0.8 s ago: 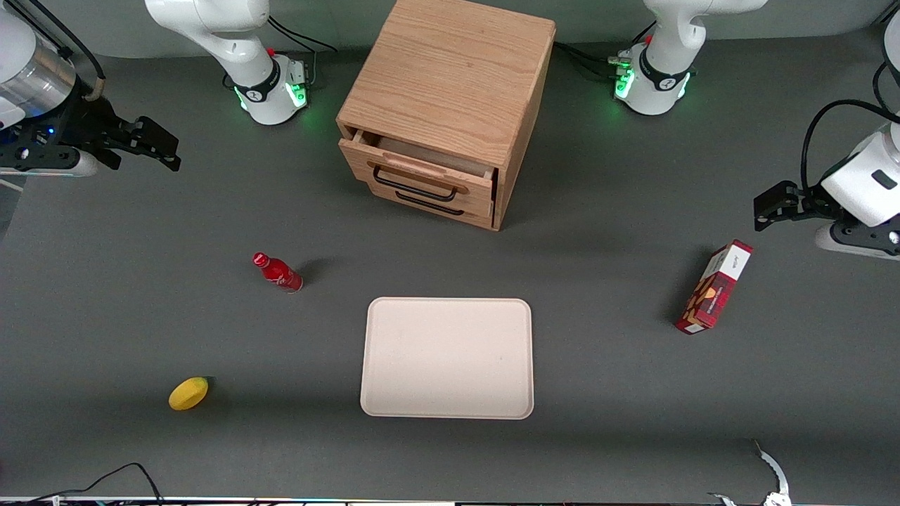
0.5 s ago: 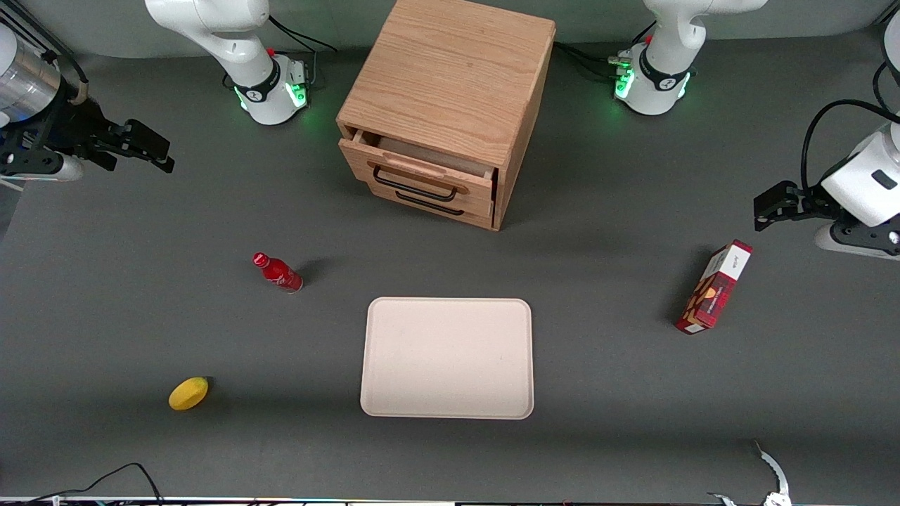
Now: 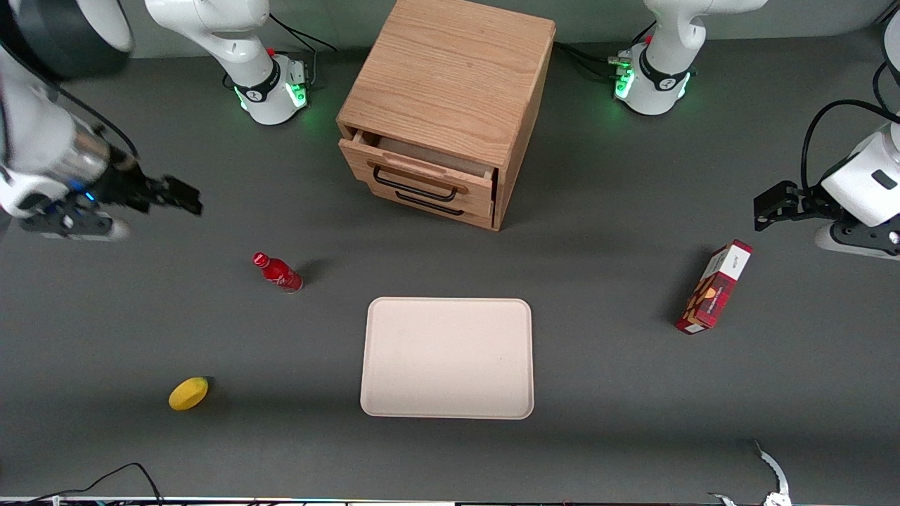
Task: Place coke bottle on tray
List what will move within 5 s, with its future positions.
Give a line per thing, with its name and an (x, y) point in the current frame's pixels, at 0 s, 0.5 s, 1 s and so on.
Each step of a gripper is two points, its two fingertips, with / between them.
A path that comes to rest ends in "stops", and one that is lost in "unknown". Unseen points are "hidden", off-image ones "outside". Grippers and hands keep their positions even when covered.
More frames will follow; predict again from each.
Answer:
red coke bottle: (280, 274) (280, 274) (280, 274) (280, 274) (264, 262) (248, 245) (297, 284) (356, 342) (372, 359) (376, 362) (380, 365)
gripper: (153, 211)/(200, 213) (227, 265)/(266, 268) (244, 266)/(280, 269) (256, 267)/(276, 269) (254, 262)/(267, 263) (199, 229)/(216, 229) (264, 285)/(280, 288) (335, 342)/(349, 348) (354, 353)/(367, 359) (361, 357)/(378, 365) (334, 334)/(377, 350)

